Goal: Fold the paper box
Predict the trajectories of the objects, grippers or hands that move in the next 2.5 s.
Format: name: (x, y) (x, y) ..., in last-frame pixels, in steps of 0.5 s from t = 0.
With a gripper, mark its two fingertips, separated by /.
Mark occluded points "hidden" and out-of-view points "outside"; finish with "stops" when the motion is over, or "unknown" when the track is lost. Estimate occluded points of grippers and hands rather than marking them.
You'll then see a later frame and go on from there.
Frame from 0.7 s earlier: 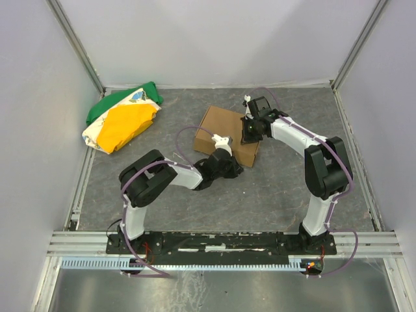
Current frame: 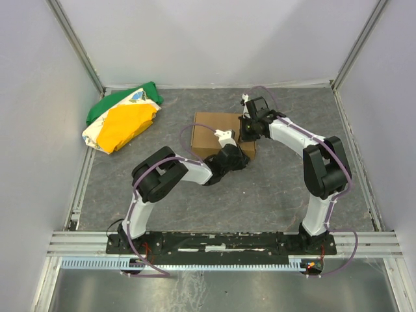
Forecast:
robot's left gripper: (246, 158)/(248, 157) (219, 151)/(229, 150) (183, 165)/(197, 167) (185, 160)/(197, 163) (186, 154)/(198, 156) (180, 149)/(201, 151)
robot's right gripper: (239, 141)/(239, 141) (239, 145)/(243, 144) (248, 158)/(261, 157) (252, 166)/(264, 165) (251, 164)/(262, 163) (253, 159)/(265, 158)

